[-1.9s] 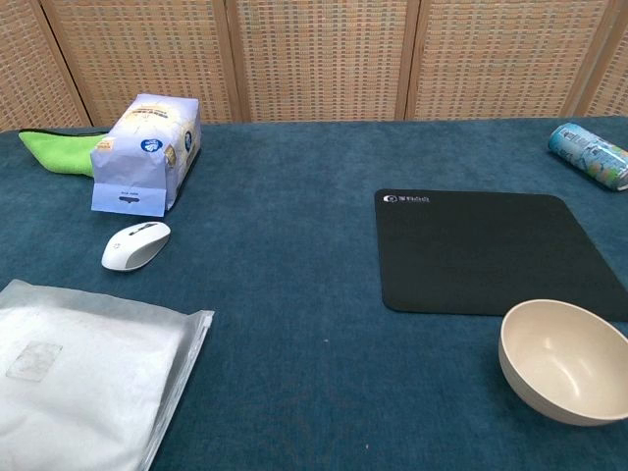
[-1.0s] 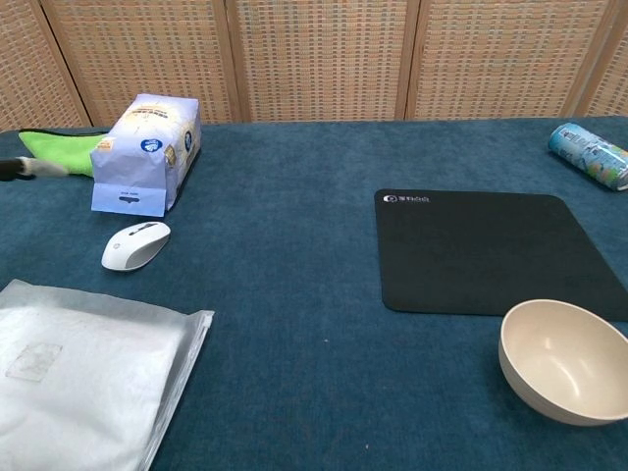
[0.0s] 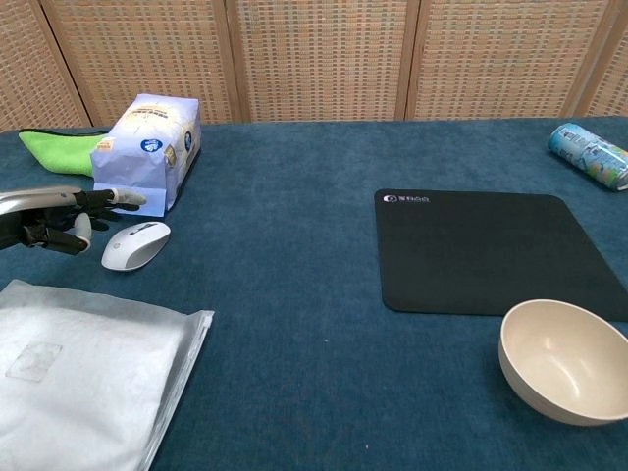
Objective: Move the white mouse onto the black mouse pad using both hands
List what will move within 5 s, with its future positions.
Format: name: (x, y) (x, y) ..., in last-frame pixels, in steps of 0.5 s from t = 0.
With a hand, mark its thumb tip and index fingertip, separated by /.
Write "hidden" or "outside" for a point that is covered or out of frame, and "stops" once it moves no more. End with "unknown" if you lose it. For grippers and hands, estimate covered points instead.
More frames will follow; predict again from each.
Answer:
white computer mouse: (135, 246) (143, 250) (156, 257) (159, 258) (159, 258) (159, 258) (154, 260) (168, 234) (244, 193) (309, 234) (330, 253)
left robot hand: (83, 216)/(145, 201) (81, 235)/(146, 216) (83, 225)/(153, 196) (75, 248)/(155, 186) (92, 262)/(185, 225) (114, 258)/(209, 257) (124, 256)/(211, 262) (144, 230)/(211, 232) (218, 192)/(273, 185) (285, 229)/(337, 225) (303, 244)/(390, 236)

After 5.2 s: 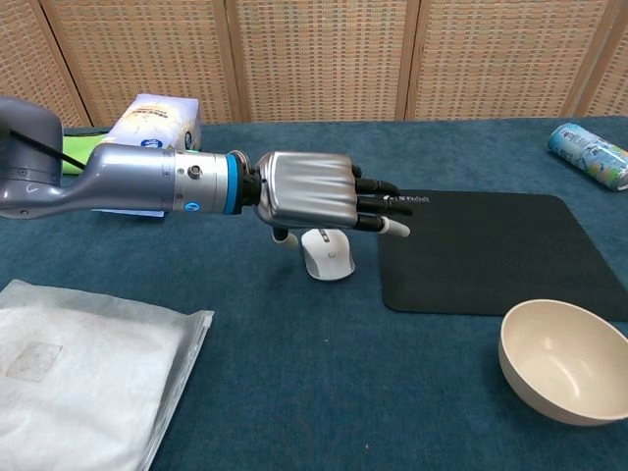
white computer mouse: (328, 254) (328, 254) (328, 254) (328, 254) (328, 254) (328, 254) (328, 254) (340, 255) (366, 259) (388, 264) (388, 264)
left robot hand: (297, 244)/(408, 233) (242, 174)/(341, 97) (145, 142)/(219, 25) outside outside outside outside outside outside outside outside
right robot hand: outside outside outside (595, 150)/(521, 112) (447, 180)/(404, 195) (325, 210)/(306, 242) (293, 224)/(283, 248) (313, 224)/(308, 243) (361, 211)/(359, 230) (424, 226)/(388, 215) (444, 279)/(368, 223)

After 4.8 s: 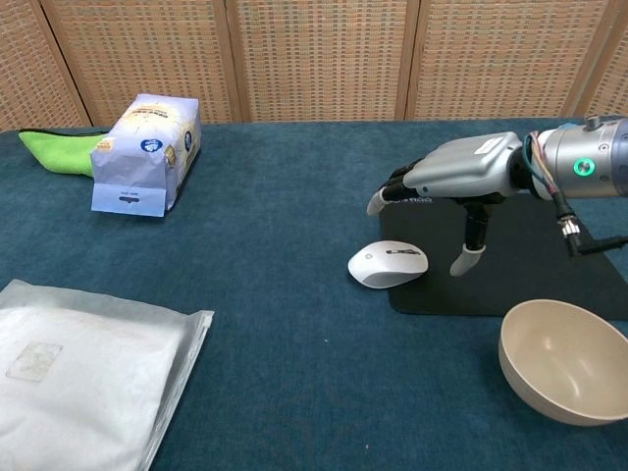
white computer mouse: (388, 264) (388, 264) (391, 271) (401, 252) (453, 218) (505, 242) (524, 250) (510, 247) stops
right robot hand: (453, 273)/(370, 212) (429, 288)/(364, 239) (406, 291)/(366, 257) (424, 270)/(372, 243) (481, 224)/(424, 222) (535, 236)/(478, 252) (554, 242)/(498, 261) (549, 228)/(465, 262) (543, 212)/(448, 246) (571, 153)/(467, 122) outside

